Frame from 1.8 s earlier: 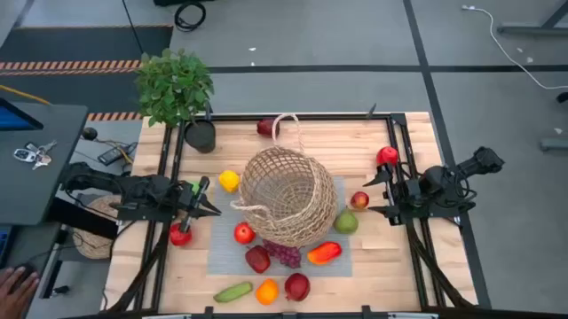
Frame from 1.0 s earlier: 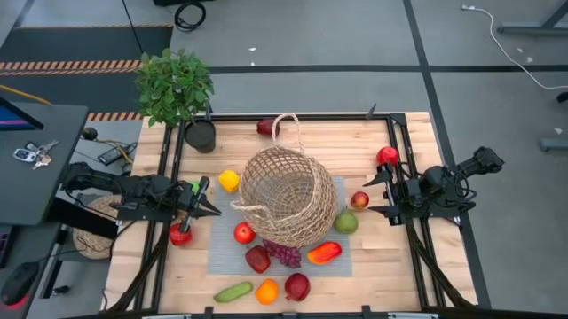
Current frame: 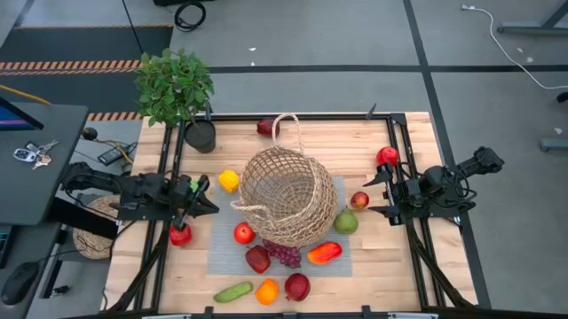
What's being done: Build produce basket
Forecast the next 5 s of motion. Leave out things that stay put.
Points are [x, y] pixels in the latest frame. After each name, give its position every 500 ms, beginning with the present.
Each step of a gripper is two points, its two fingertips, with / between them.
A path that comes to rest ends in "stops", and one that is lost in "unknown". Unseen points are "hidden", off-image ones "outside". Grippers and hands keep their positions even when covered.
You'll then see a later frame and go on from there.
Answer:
robot's left gripper: [220, 209]/[219, 211] [221, 210]/[221, 211] [220, 190]/[221, 193] [224, 176]/[232, 190] [229, 168]/[238, 182] [229, 172]/[238, 185] [231, 171]/[237, 186] [235, 174]/[231, 192] [237, 176]/[230, 193] [234, 178]/[227, 195] [230, 179]/[224, 195]

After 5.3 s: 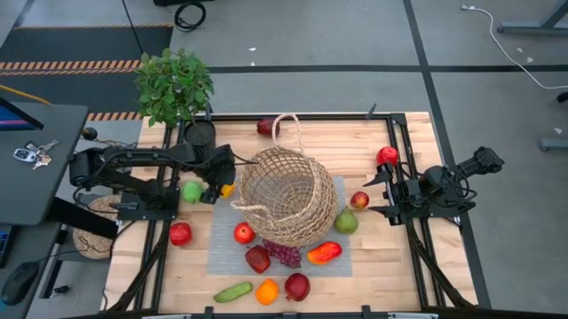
yellow bell pepper: [224, 186] [230, 159] [240, 143] [251, 134] [267, 154] [270, 153] [271, 156] [273, 158] [271, 167] [273, 170] [280, 168]
robot's left gripper: [228, 178]/[224, 193] [233, 151]/[232, 168] [239, 115]/[245, 133] [242, 122]/[251, 134] [266, 142]/[262, 165] [269, 149]/[261, 162] [270, 150]/[261, 159] [272, 142]/[266, 166] [272, 156]/[269, 179] [273, 159]/[270, 180] [286, 160]/[277, 179]

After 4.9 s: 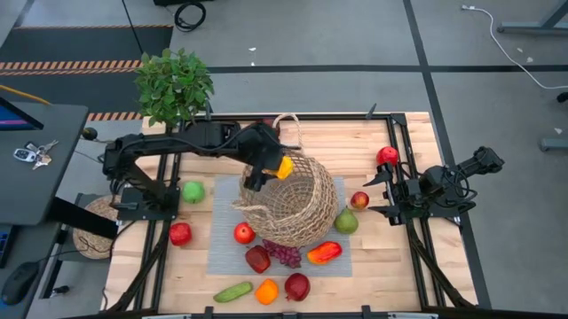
yellow bell pepper: [280, 166] [284, 175] [286, 184] stops
robot's left gripper: [285, 156]/[278, 177] [291, 167]/[278, 183] [294, 180]/[279, 193] [293, 189]/[278, 201] [295, 185]/[280, 202] [295, 176]/[282, 196] [281, 157]/[274, 182] [236, 142]/[240, 167] [201, 165]/[210, 186] [185, 202]/[192, 223] [187, 219]/[192, 242]

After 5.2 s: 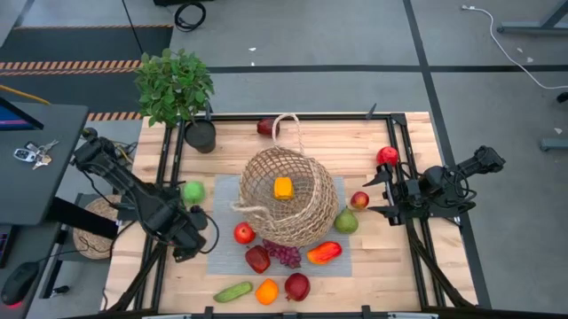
red pomegranate: hidden hidden [178, 237] [181, 239] [186, 243] [213, 231] [220, 212] [235, 174] [259, 162] [267, 167] [271, 168]
robot's left gripper: [185, 224]/[191, 246] [182, 223]/[186, 245] [178, 227]/[184, 247] [178, 230]/[183, 248] [190, 233]/[195, 252] [219, 217]/[222, 238] [222, 200]/[224, 221] [240, 157]/[240, 181] [264, 150]/[263, 173] [277, 161]/[264, 179] [281, 173]/[263, 174]

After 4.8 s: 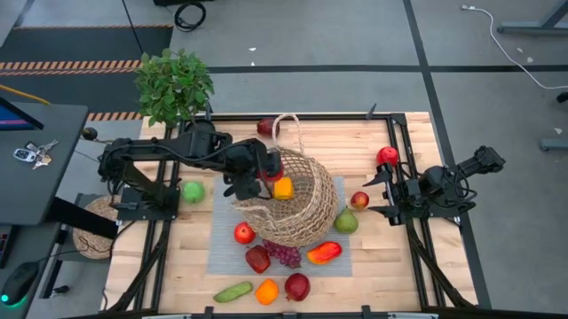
red pomegranate: [270, 168] [273, 168] [273, 173] hidden hidden hidden hidden [303, 181] [308, 180] [299, 181] [298, 181]
robot's left gripper: [280, 172]/[262, 176] [283, 167]/[267, 178] [281, 162]/[274, 184] [285, 162]/[278, 182] [288, 169]/[279, 187] [291, 169]/[280, 185] [287, 165]/[277, 185] [281, 160]/[271, 181] [264, 138]/[263, 163] [212, 142]/[220, 164] [190, 169]/[200, 188]

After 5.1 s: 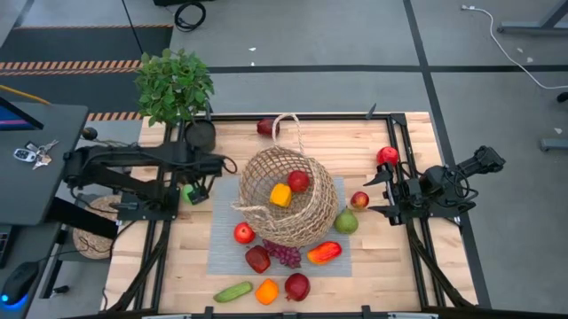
green apple: [193, 192] [191, 193] [190, 193] [190, 193] [193, 191] [211, 174] [230, 162] [249, 150] [260, 143] stops
robot's left gripper: [189, 172]/[199, 191] [191, 181]/[201, 199] [186, 185]/[197, 202] [187, 186]/[196, 201] [189, 187]/[196, 200] [212, 158]/[220, 173] [245, 132]/[253, 151] [255, 130]/[258, 151] [260, 133]/[253, 148] [263, 139]/[250, 140] [263, 138]/[250, 141]

